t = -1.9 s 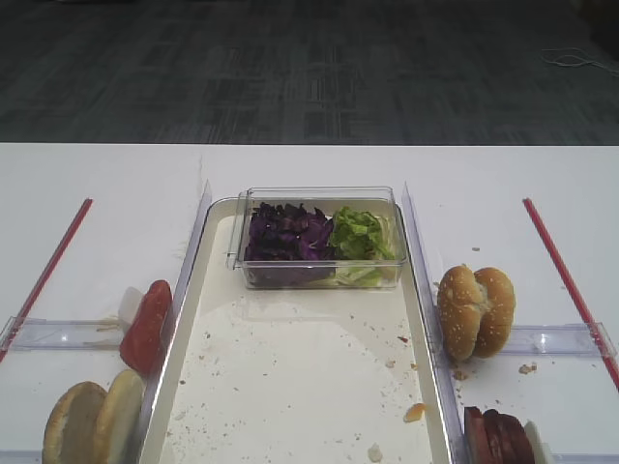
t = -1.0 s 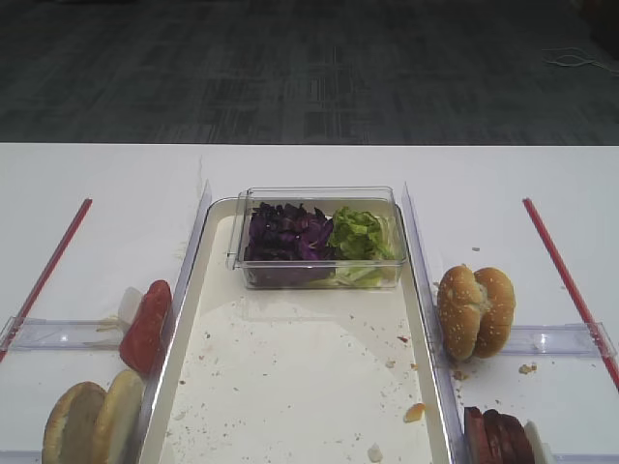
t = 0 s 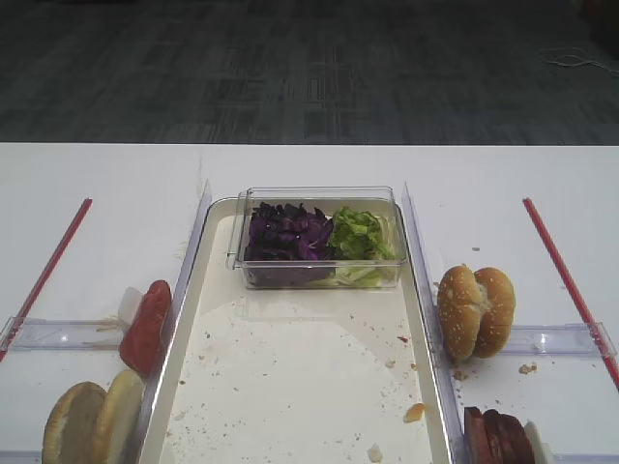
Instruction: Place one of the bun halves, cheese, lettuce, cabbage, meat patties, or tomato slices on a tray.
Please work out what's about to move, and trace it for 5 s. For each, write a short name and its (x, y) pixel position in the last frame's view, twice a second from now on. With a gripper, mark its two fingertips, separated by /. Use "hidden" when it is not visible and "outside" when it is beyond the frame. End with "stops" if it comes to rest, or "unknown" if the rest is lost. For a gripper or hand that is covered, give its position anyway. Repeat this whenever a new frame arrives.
pale bun half: (118, 421) (118, 421) (118, 421) (118, 421) (118, 421) (118, 422) (115, 424) (113, 426) (111, 425) (133, 366) (139, 329)
golden-crusted bun half: (76, 431) (76, 431) (76, 431) (76, 431) (76, 431) (74, 432) (71, 433) (80, 431) (83, 429) (116, 421) (127, 416)
robot's left gripper: outside outside outside outside/(44, 367) (75, 395)/(148, 400) (93, 412)/(164, 418) (102, 428)/(163, 435) (119, 427)/(136, 429) (121, 424)/(130, 425) (138, 343)/(146, 343) (139, 313)/(147, 313)

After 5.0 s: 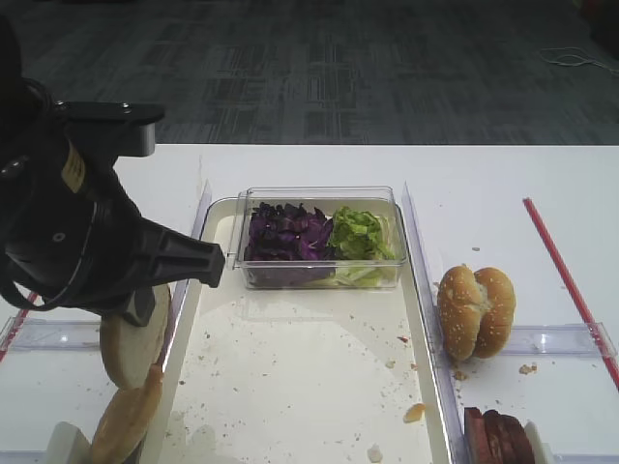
pale bun half: (134, 331) (185, 314) (255, 298) (279, 324) (282, 337) (285, 348) (290, 362) (294, 376) (297, 382) stops
robot's left gripper: (139, 313)/(147, 313) (176, 301)/(184, 301) (268, 285)/(276, 285) (285, 307)/(292, 306) (292, 331)/(298, 330) (294, 331)/(300, 330) (295, 346)/(300, 345) (270, 359)/(292, 356) (250, 352)/(301, 345) (253, 306)/(306, 298) (243, 253)/(300, 241)

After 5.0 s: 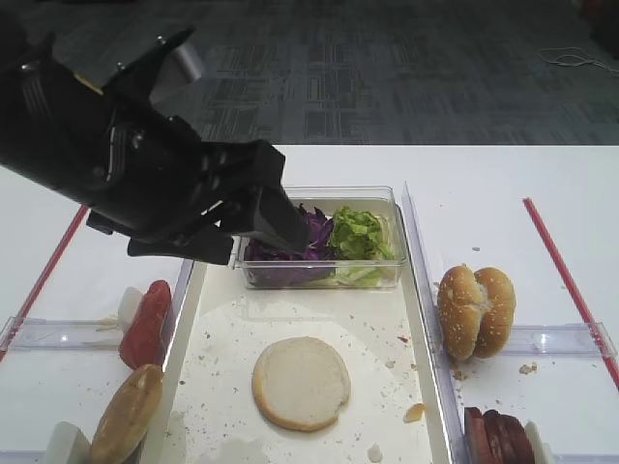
robot's left gripper: (243, 253)/(300, 241) (121, 277)/(184, 283) (43, 285)/(111, 299) outside outside outside outside outside stops

